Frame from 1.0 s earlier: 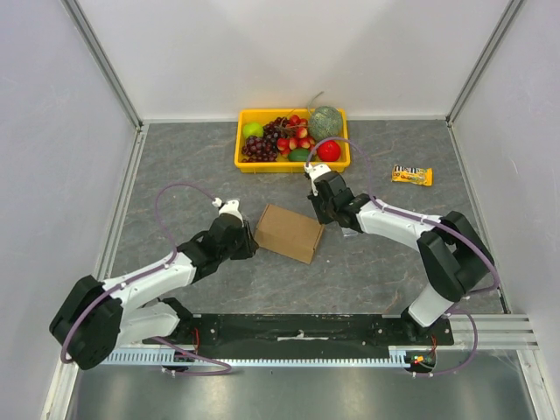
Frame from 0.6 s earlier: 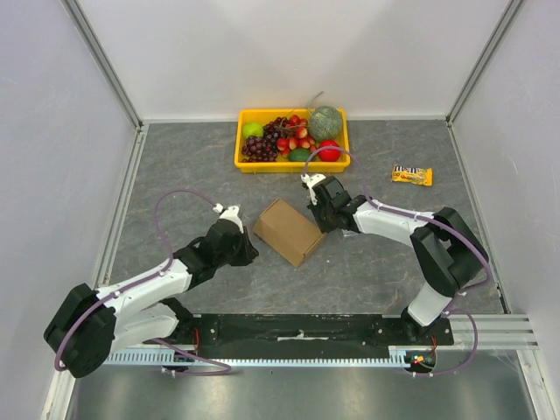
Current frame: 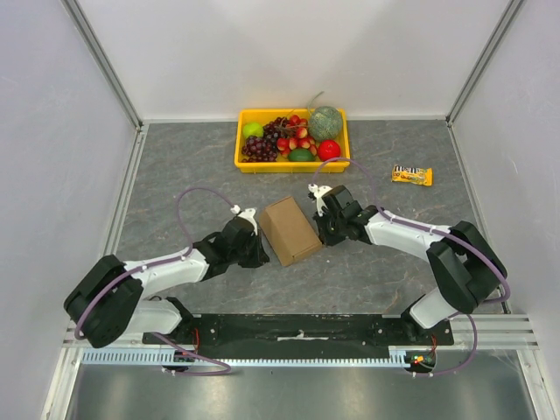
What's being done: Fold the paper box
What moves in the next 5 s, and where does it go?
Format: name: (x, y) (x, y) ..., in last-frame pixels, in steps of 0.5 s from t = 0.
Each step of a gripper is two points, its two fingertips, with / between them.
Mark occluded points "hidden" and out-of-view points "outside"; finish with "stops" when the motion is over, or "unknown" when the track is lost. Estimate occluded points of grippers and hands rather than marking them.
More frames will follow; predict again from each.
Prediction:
brown cardboard box: (290, 231) (294, 233) (293, 235) (293, 237) (294, 244) (294, 247) (294, 247) (292, 244) (299, 248) stops
robot's left gripper: (268, 259)/(268, 259) (279, 259)/(279, 259) (279, 262)/(279, 262) (279, 261)/(279, 261) (271, 273)/(271, 273) (264, 233)/(264, 233) (276, 230)/(276, 230) (280, 227)/(280, 227) (269, 241)/(269, 241) (278, 269)/(278, 269) (289, 282)/(289, 282)
robot's right gripper: (321, 241)/(321, 241) (319, 249)/(319, 249) (315, 255)/(315, 255) (312, 259)/(312, 259) (319, 266)/(319, 266) (323, 233)/(323, 233) (314, 232)/(314, 232) (312, 232)/(312, 232) (324, 241)/(324, 241) (321, 263)/(321, 263) (321, 272)/(321, 272)

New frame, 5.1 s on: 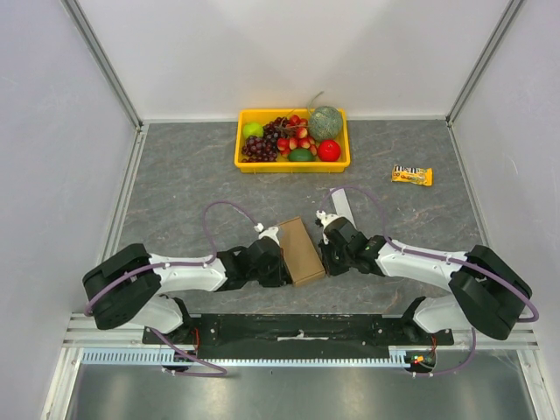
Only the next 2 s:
robot's left gripper: (290, 282)/(290, 282) (288, 283)/(288, 283) (246, 282)/(270, 280) (239, 255)/(267, 254) (231, 241)/(261, 241)
robot's right gripper: (321, 271)/(321, 271) (323, 272)/(323, 272) (328, 265)/(328, 265) (326, 229)/(352, 222) (321, 215)/(347, 207)

